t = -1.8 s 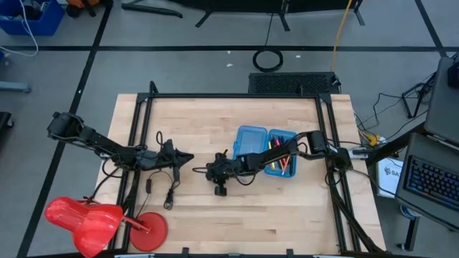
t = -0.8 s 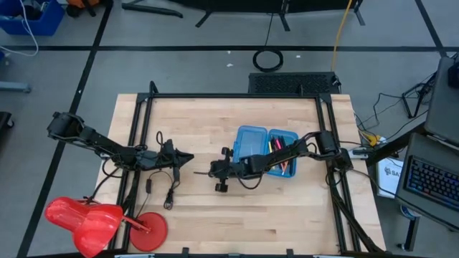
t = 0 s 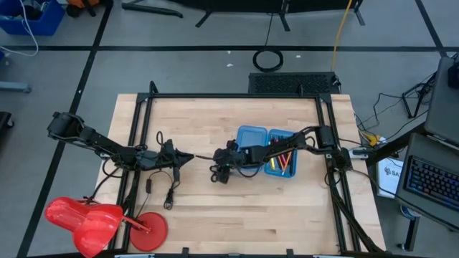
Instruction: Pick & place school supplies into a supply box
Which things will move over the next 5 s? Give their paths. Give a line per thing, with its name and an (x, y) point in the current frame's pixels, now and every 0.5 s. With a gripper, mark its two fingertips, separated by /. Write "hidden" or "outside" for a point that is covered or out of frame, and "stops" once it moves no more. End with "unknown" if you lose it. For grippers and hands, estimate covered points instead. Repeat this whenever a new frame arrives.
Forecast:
black-handled scissors: (225, 166) (226, 168) (226, 170) (224, 170) (225, 171) (226, 170) (226, 168) hidden hidden (284, 150) (286, 151)
robot's right gripper: (214, 165)/(216, 159) (214, 169)/(216, 163) (216, 172)/(217, 166) (215, 171)/(215, 171) (213, 170)/(213, 170) (212, 170)/(212, 170) (214, 160)/(214, 160) (235, 142)/(235, 142) (265, 127)/(265, 127) (281, 130)/(281, 130) (286, 133)/(287, 132)

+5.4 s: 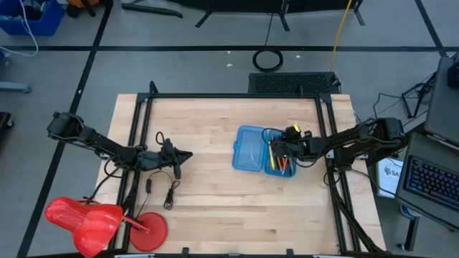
robot's left gripper: (193, 154)/(193, 154) (195, 154)/(195, 155) (191, 162)/(190, 163) (180, 159)/(180, 160) (175, 154)/(174, 155) (179, 150)/(179, 151) (181, 145)/(181, 146) stops
robot's right gripper: (283, 133)/(286, 132) (260, 138)/(262, 136) (267, 148)/(267, 145) (286, 150)/(285, 147) (305, 144)/(305, 141) (298, 145)/(298, 142) (292, 147)/(293, 144) stops

